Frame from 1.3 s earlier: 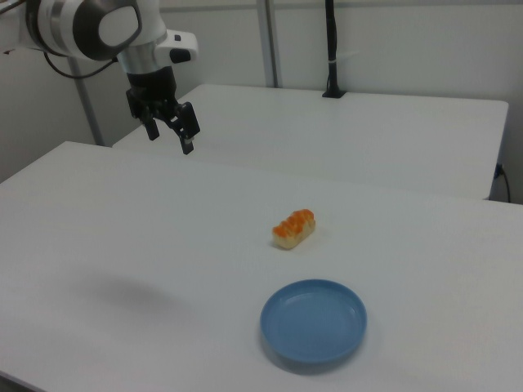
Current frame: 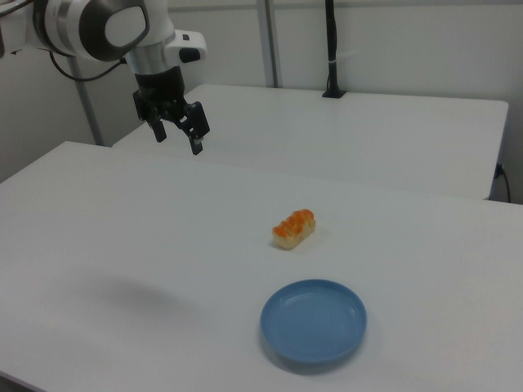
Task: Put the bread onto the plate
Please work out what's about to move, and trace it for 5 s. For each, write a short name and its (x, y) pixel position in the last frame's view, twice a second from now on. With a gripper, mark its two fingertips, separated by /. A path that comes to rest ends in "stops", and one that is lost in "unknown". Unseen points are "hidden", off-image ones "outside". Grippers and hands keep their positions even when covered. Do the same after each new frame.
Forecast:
orange-topped bread: (294, 229) (294, 229) (294, 229) (294, 229) (294, 229) (295, 228) (298, 228) (303, 260) (308, 297) (317, 311) (320, 315)
gripper: (198, 152)/(165, 141) (222, 156)/(189, 146) (281, 167)/(249, 158) (304, 200)/(274, 190) (307, 227)/(282, 216) (306, 235)/(290, 227) (308, 227)/(296, 224) (295, 258)/(278, 254) (320, 297)/(300, 295) (333, 317)/(312, 316) (342, 313)/(301, 306)

